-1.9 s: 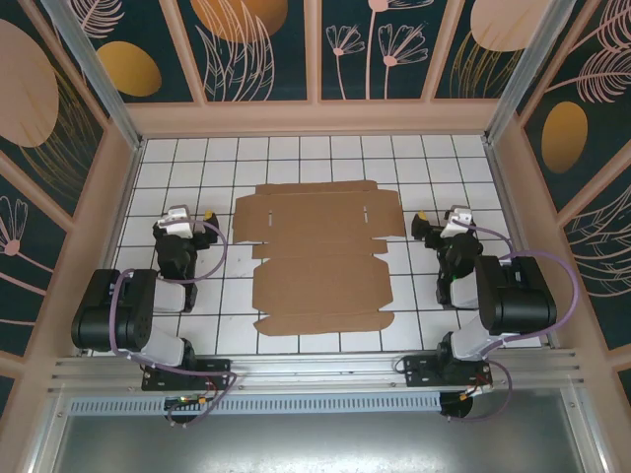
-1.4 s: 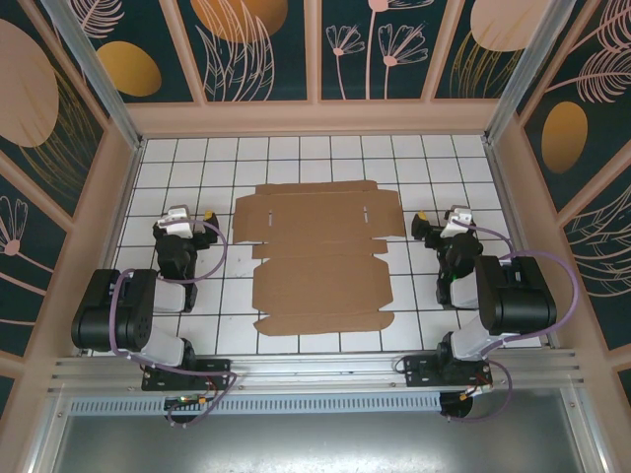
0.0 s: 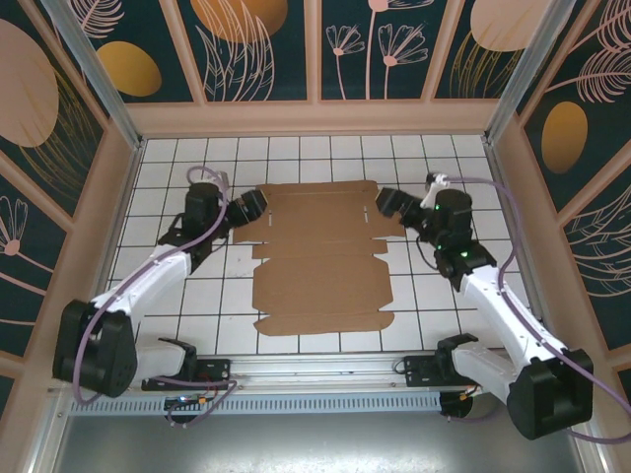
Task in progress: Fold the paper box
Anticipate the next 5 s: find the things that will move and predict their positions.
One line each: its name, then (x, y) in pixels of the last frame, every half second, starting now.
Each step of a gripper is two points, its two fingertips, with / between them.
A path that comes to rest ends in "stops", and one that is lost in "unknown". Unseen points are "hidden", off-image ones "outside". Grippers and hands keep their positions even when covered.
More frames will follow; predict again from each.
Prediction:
brown cardboard box blank: (319, 255) (319, 255) (319, 255) (318, 254) (318, 254) (319, 252) (321, 248) (323, 245) (354, 210) (386, 110) (381, 144)
robot's left gripper: (237, 207)/(261, 197) (274, 232)/(274, 232) (276, 227)/(276, 227) (276, 226)/(276, 226) (276, 226)/(276, 226) (276, 227)/(276, 227) (276, 226)/(276, 226) (277, 226)/(277, 226) (269, 195)/(277, 193) (226, 174)/(240, 169) (198, 153)/(213, 147)
robot's right gripper: (383, 191)/(409, 201) (383, 225)/(395, 249) (385, 210)/(390, 236) (391, 204)/(392, 226) (384, 216)/(392, 240) (382, 203)/(386, 227) (384, 197)/(387, 213) (384, 202)/(385, 203) (400, 169)/(400, 169) (394, 68)/(395, 68) (269, 231)/(287, 214)

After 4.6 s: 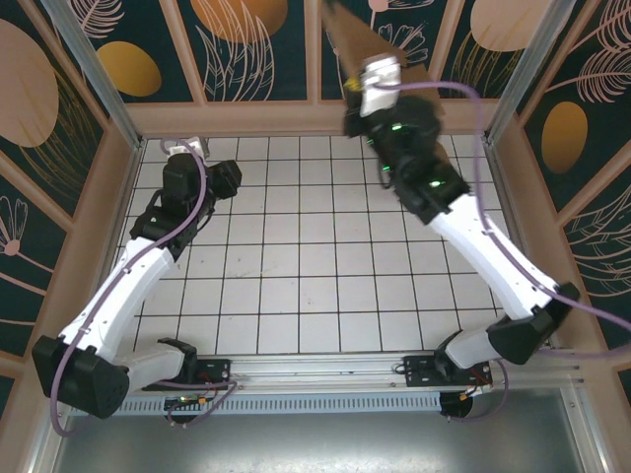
brown cardboard box blank: (392, 87) (379, 159) (365, 231) (361, 226) (336, 215) (314, 216) (317, 217) (315, 220) (310, 226) stops
robot's left gripper: (219, 170)/(232, 165) (201, 150)/(215, 144) (322, 204)/(322, 204) (351, 242)/(352, 242) (317, 218)/(317, 218) (292, 204)/(292, 204) (281, 221)/(281, 221) (262, 223)/(262, 223) (279, 211)/(279, 211) (299, 225)/(299, 225) (299, 225)/(299, 225)
robot's right gripper: (353, 81)/(354, 81) (265, 232)/(287, 215) (377, 185)/(377, 185) (401, 209)/(401, 210) (385, 222)/(387, 222) (318, 250)/(320, 250) (352, 202)/(353, 202) (345, 229)/(346, 229) (359, 202)/(383, 206) (371, 215)/(393, 222) (368, 221)/(377, 226)

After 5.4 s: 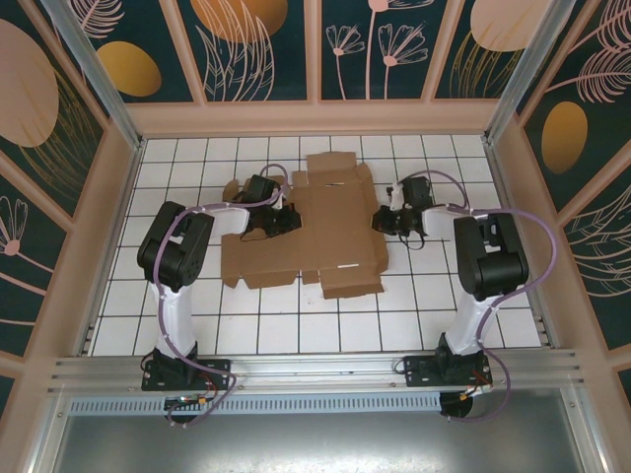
brown cardboard box blank: (309, 226) (307, 226) (308, 226) (308, 226) (304, 228) (308, 220) (301, 216) (288, 225) (288, 225) (296, 217) (290, 215)
robot's left gripper: (300, 225)/(300, 225) (298, 224)/(298, 224) (299, 224)/(299, 224) (300, 225)/(300, 225) (298, 224)/(298, 224) (284, 208)/(284, 208) (282, 224)/(282, 224) (287, 226)/(287, 226) (285, 222)/(285, 222) (262, 197)/(263, 195) (261, 175)/(264, 169)
robot's right gripper: (373, 224)/(374, 224) (366, 221)/(367, 221) (368, 223)/(378, 224) (364, 221)/(370, 223) (363, 226)/(365, 228) (374, 205)/(374, 205) (357, 195)/(358, 195) (292, 202)/(298, 199) (305, 197)/(308, 195) (318, 192)/(319, 191) (310, 188)/(311, 187)

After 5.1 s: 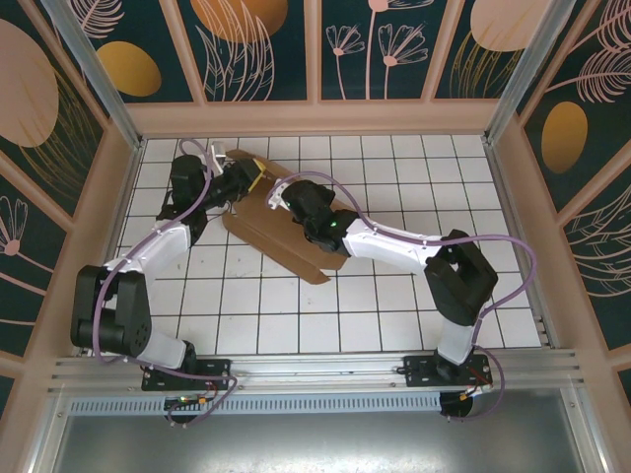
brown cardboard box blank: (287, 216) (287, 216) (282, 220) (281, 223) (288, 227) (292, 229) (292, 229) (292, 228) (288, 228) (289, 228) (289, 223)
robot's left gripper: (260, 172)/(263, 166) (259, 175)/(265, 162) (263, 172)/(266, 163) (261, 172)/(261, 172) (257, 172)/(258, 170) (261, 176)/(262, 172) (263, 181)/(265, 175) (263, 178)/(263, 177) (252, 179)/(252, 179) (248, 186)/(248, 186) (251, 173)/(251, 173)
robot's right gripper: (311, 190)/(312, 188) (309, 192)/(310, 191) (304, 192)/(305, 190) (288, 192)/(299, 176) (314, 157)/(332, 155) (309, 184)/(329, 179) (306, 185)/(325, 177) (307, 184)/(325, 176) (336, 157)/(355, 158) (339, 168)/(357, 170) (336, 176)/(353, 182)

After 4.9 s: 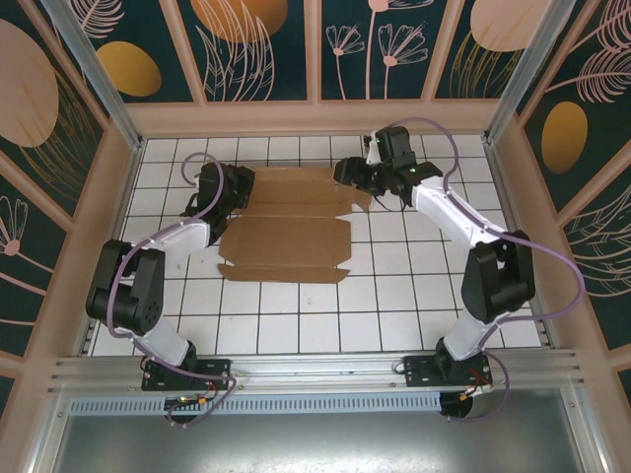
robot's right gripper: (336, 175)/(353, 181) (332, 168)/(348, 176) (325, 172)/(332, 178) (352, 198)/(356, 199) (341, 210)/(345, 212) (359, 210)/(360, 211) (344, 208)/(346, 209) (337, 214)/(341, 214) (390, 178)/(397, 179) (354, 193)/(362, 190) (334, 203)/(344, 195)

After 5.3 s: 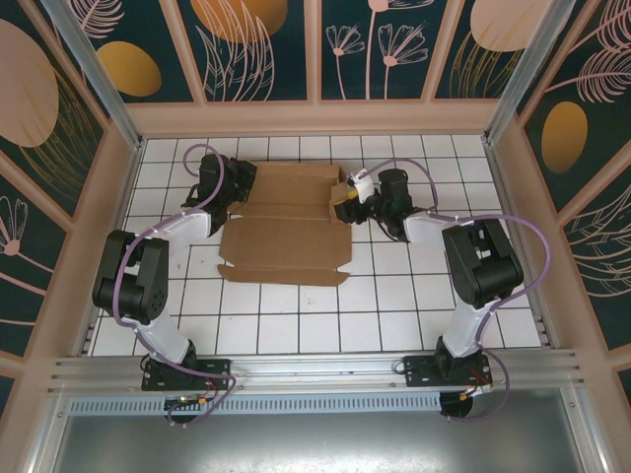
brown cardboard box blank: (285, 222) (286, 222) (287, 223) (286, 224) (285, 226) (283, 228) (286, 228) (289, 227) (293, 226) (298, 232) (301, 236)
robot's left gripper: (254, 169)/(254, 169) (254, 170)/(254, 170) (253, 170)/(253, 170) (252, 171)/(252, 171) (249, 172)/(249, 172) (250, 179)/(250, 179) (249, 180)/(249, 180) (247, 178)/(247, 178) (242, 203)/(249, 186) (219, 192)/(232, 181) (243, 194)/(254, 185)
robot's right gripper: (335, 205)/(347, 196) (329, 195)/(340, 187) (330, 187)/(338, 182) (337, 186)/(338, 185) (335, 185)/(339, 184) (333, 200)/(346, 195) (337, 198)/(340, 197) (336, 191)/(337, 191) (347, 192)/(348, 192) (352, 195)/(353, 195) (351, 195)/(352, 195)

